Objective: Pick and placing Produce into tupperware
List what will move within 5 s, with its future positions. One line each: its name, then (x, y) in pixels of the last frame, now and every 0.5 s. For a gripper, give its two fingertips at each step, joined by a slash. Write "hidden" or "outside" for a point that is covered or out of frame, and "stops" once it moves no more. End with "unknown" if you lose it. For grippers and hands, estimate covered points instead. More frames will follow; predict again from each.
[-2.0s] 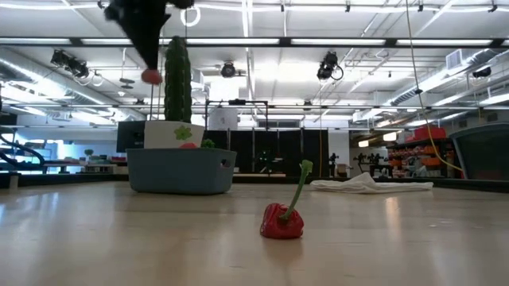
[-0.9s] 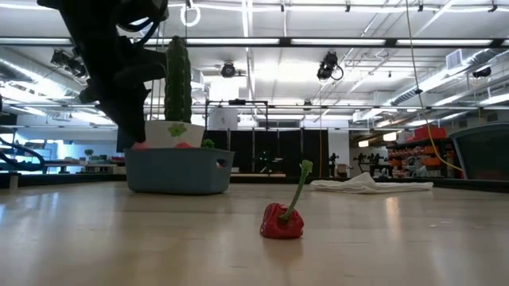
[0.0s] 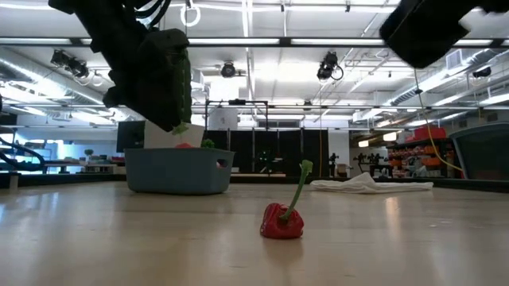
red pepper with green stem: (284, 216) (284, 216) (284, 216) (281, 215) (277, 213) (277, 214) (267, 205) (232, 105) (199, 90) (191, 129) (203, 144)
robot's left gripper: (172, 130)/(180, 125) (172, 130)/(180, 125) (171, 130)/(178, 126) (171, 130)/(178, 126) (169, 129)/(176, 124) (167, 128)/(174, 123) (167, 128)/(173, 123) (180, 101)/(185, 96) (201, 31)/(205, 25) (191, 46)/(195, 41) (191, 46)/(195, 41)
robot's right gripper: (424, 14)/(394, 43) (324, 39)/(311, 61) (312, 89)/(278, 100) (279, 179)/(234, 156) (315, 144)/(261, 136) (293, 200)/(258, 175) (267, 189)/(264, 187) (222, 64)/(222, 64) (196, 34)/(196, 34) (182, 97)/(182, 97) (196, 123)/(196, 123)

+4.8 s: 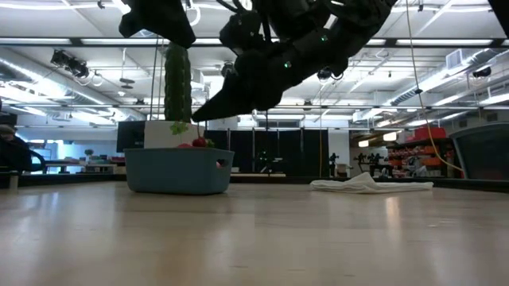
red pepper with green stem: (200, 142) (207, 147) (215, 152) stops
robot's left gripper: (191, 46)/(195, 41) (192, 46)/(196, 41) (138, 26)/(139, 21) (121, 28)/(121, 24) outside outside outside (119, 11)/(112, 5) (118, 26)/(110, 20) (116, 41)/(107, 35) (114, 37)/(104, 31)
robot's right gripper: (193, 117)/(193, 117) (197, 124)/(198, 124) (321, 7)/(317, 16) outside (430, 17)/(417, 29) (414, 40)/(405, 50) (412, 53)/(404, 63) (400, 73)/(398, 80) (406, 67)/(401, 75) stops

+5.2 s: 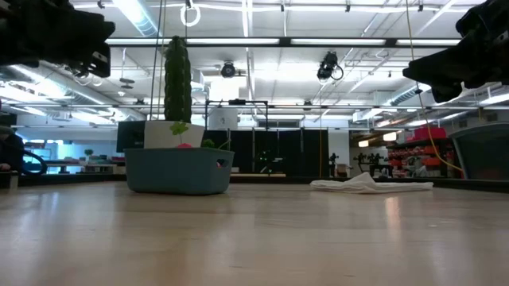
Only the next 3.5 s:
robot's left gripper: (113, 28)/(103, 21) (112, 6)/outside outside stops

